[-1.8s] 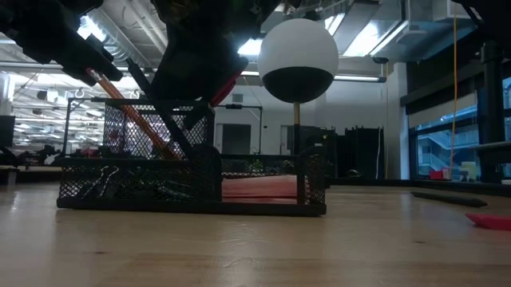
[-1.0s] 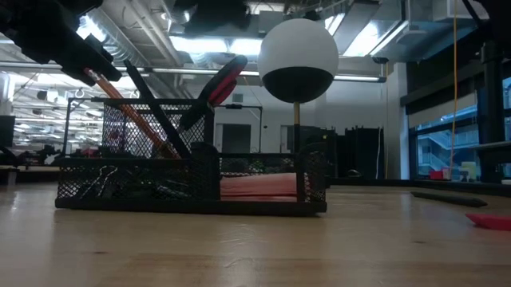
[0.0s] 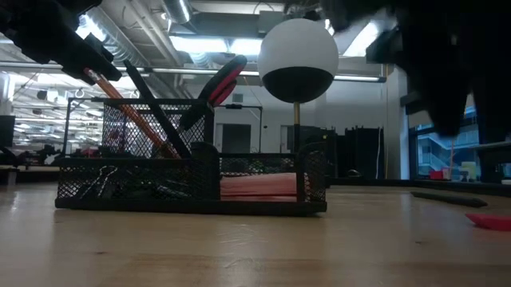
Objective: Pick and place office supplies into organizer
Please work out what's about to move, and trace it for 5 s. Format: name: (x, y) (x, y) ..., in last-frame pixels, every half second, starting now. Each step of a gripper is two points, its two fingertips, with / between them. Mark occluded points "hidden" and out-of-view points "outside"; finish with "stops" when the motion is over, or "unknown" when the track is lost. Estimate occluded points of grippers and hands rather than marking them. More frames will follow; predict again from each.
red utility knife: (497, 222) (497, 222) (497, 222) (496, 222) (495, 222) (493, 222) (439, 143) hidden (172, 14) (167, 46) (166, 95)
right gripper: (450, 137)/(443, 128) (476, 176)/(463, 168) (502, 214)/(483, 208) (506, 224)/(487, 217) (505, 226)/(487, 219) (505, 229)/(486, 220) (430, 138)/(420, 130) outside (164, 2)/(168, 0) (158, 34)/(162, 31) (158, 84)/(162, 80)

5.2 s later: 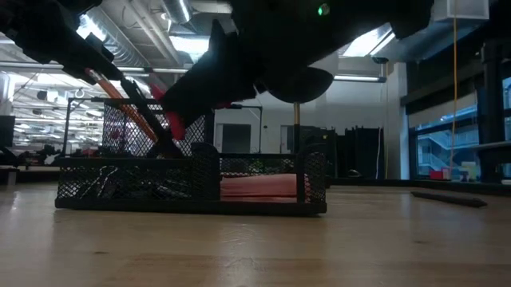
red utility knife: (168, 112) (175, 128) (175, 150) (175, 153) (172, 173) stops
right gripper: (160, 104)/(164, 99) (167, 119)/(170, 113) (167, 142)/(171, 137) (165, 141)/(171, 134) (167, 114)/(178, 112) (234, 45)/(247, 64) (354, 85)/(373, 94) (414, 143)/(435, 143) (419, 182)/(441, 181) (408, 195)/(430, 192) (405, 196)/(426, 193)

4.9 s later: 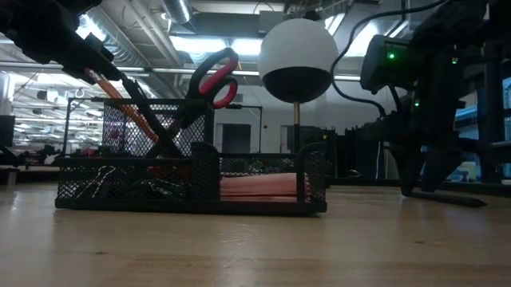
black pen: (446, 199) (442, 199) (438, 199) (436, 199) (436, 199) (430, 195) (386, 177) (315, 95) hidden (167, 18) (148, 33)
right gripper: (406, 196)/(427, 193) (403, 196)/(421, 193) (398, 195)/(415, 194) (397, 195)/(414, 194) (399, 196)/(411, 195) (394, 192)/(402, 192) (358, 173)/(366, 173) (293, 89)/(301, 89) (228, 0)/(235, 0) (159, 0)/(164, 0) (136, 2)/(141, 0)

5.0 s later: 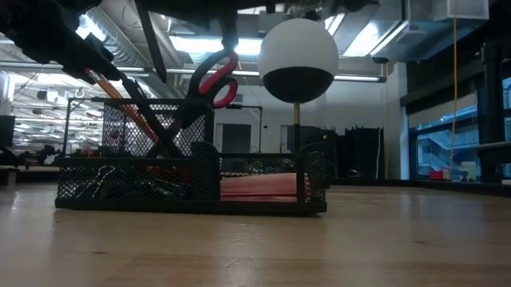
black pen: (148, 33) (159, 56) (163, 72) (166, 89) (168, 99) (166, 106) (160, 124) stops
left gripper: (119, 80)/(123, 75) (119, 80)/(123, 75) (119, 80)/(123, 75) (119, 80)/(123, 75) (119, 80)/(123, 75) (114, 78)/(122, 72) (100, 74)/(119, 63) (92, 41)/(106, 40) (85, 35)/(107, 28) (77, 51)/(119, 26) (110, 74)/(131, 66)
right gripper: (136, 2)/(141, 0) (140, 20)/(145, 15) (142, 39)/(147, 34) (145, 59)/(150, 53) (147, 70)/(152, 65) (151, 58)/(157, 58) (159, 27)/(171, 39) outside outside (389, 64)/(392, 53) (392, 77)/(393, 70)

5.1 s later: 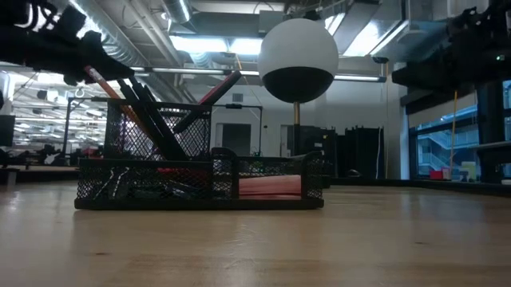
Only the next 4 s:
left gripper: (117, 78)/(133, 74) (124, 88)/(138, 86) (128, 96)/(141, 91) stops
right gripper: (392, 80)/(393, 73) (395, 92)/(394, 85) (394, 87)/(392, 81) stops

